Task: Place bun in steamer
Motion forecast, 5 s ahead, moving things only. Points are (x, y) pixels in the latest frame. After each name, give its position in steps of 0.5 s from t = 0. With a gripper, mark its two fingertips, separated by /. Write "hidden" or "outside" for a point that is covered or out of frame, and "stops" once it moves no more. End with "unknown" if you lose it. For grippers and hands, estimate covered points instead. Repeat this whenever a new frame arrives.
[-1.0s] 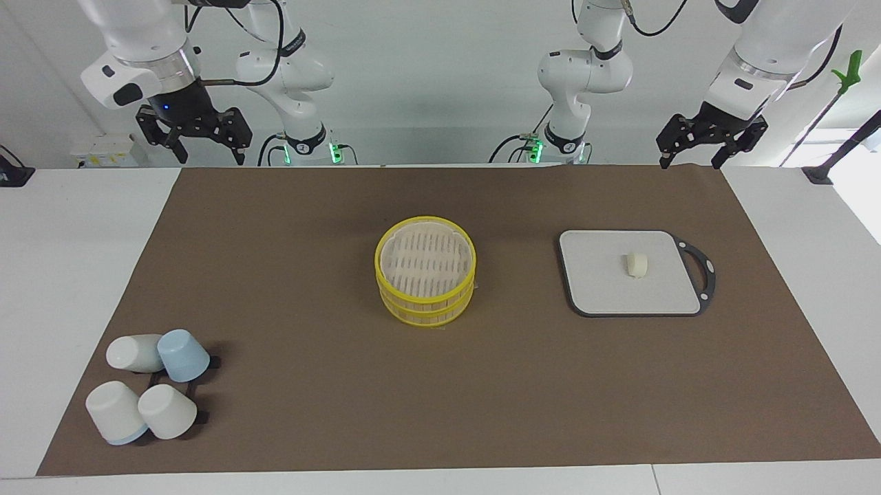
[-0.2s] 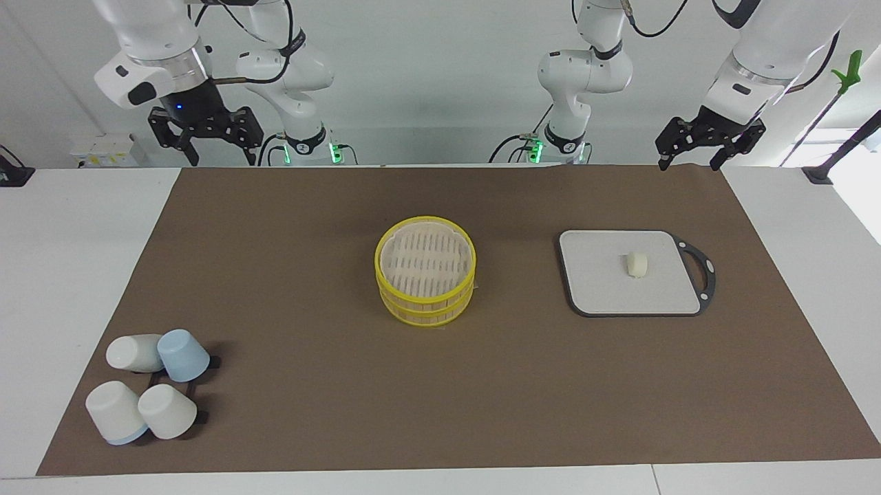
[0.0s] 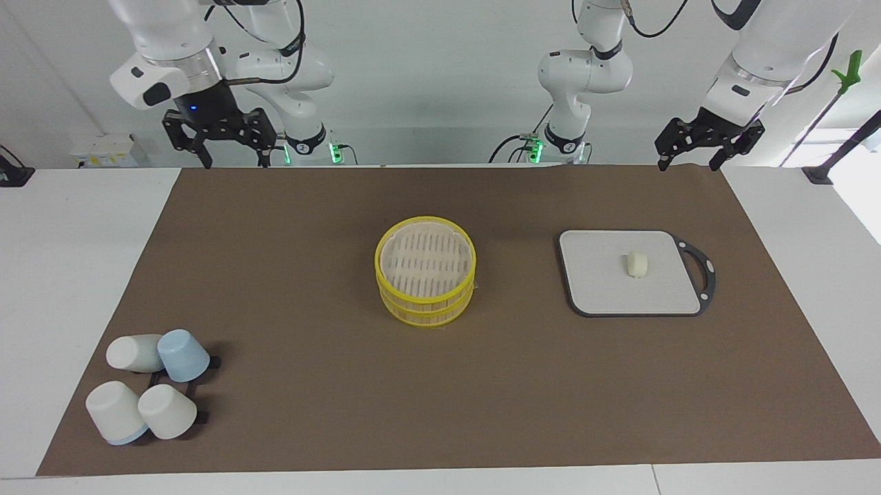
yellow-rimmed steamer lid: (425, 261) (425, 261) (425, 261) (425, 261) (424, 261) (399, 258) (275, 250) (234, 251) (222, 251) (237, 260) (301, 267)
small white bun: (636, 264) (636, 264) (636, 264) (636, 264) (636, 263) (626, 252) (543, 242) (467, 263) (443, 273) stops
robot's left gripper: (662, 171)/(709, 170) (637, 208)/(678, 213) (616, 253)/(652, 260) (619, 262)/(647, 268) (632, 263)/(638, 264) (632, 240)/(639, 241) (520, 241)/(526, 240) (439, 262)/(445, 261) (430, 278)/(442, 275) (439, 263)/(475, 254) (556, 214)/(595, 204)
robot's right gripper: (247, 173)/(297, 173) (411, 232)/(454, 235) (440, 250)/(480, 251) (443, 259)/(480, 259) (468, 260)/(476, 260) (447, 254)/(451, 254) (324, 241)/(328, 241) (286, 241)/(290, 241) (282, 240)/(286, 239) (292, 246)/(296, 246) (405, 251)/(409, 251)

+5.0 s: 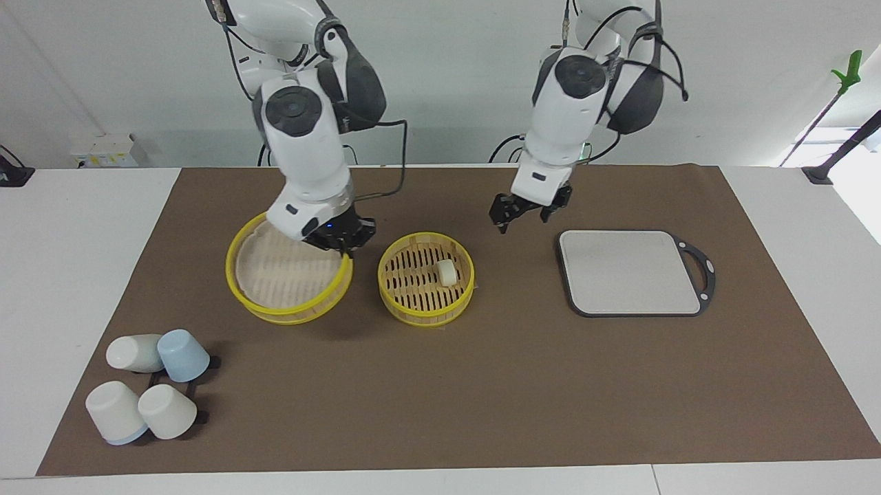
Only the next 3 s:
yellow-rimmed steamer lid: (289, 268) (418, 260) (425, 260) stops
robot's left gripper: (542, 218)/(581, 208) (651, 189)/(696, 183) (656, 171)/(702, 165) stops
robot's right gripper: (391, 253)/(395, 252) (465, 260)/(469, 260) (472, 263)/(476, 263) (467, 264)/(479, 264) (417, 250)/(459, 254) (254, 195)/(301, 205) (227, 187)/(273, 195)

